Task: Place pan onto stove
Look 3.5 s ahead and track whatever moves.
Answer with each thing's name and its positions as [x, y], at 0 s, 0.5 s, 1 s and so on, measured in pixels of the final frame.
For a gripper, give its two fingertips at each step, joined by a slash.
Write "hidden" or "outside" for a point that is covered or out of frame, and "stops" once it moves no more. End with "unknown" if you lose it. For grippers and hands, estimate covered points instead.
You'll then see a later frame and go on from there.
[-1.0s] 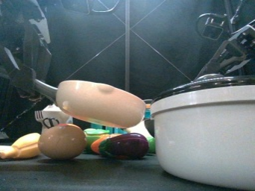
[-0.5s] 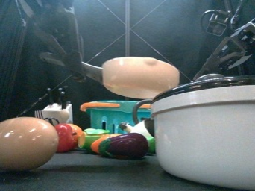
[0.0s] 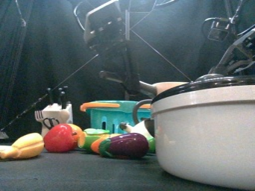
peach frying pan with gray handle: [178, 98] [199, 107] [212, 116] hidden hidden hidden hidden hidden
left gripper: [136, 94]/[134, 90] [165, 98]/[161, 96] [184, 105]/[179, 104] [198, 110]/[192, 110] [206, 114]/[194, 115] [207, 110]/[190, 114] [206, 93]/[189, 100] [183, 70]/[172, 79]
right gripper: [203, 84]/[208, 87] [207, 86]/[212, 89] [211, 87]/[215, 90] [212, 88]/[217, 91] [213, 89]/[218, 92] [213, 89]/[218, 92] [213, 89]/[218, 92] [210, 87]/[214, 90]

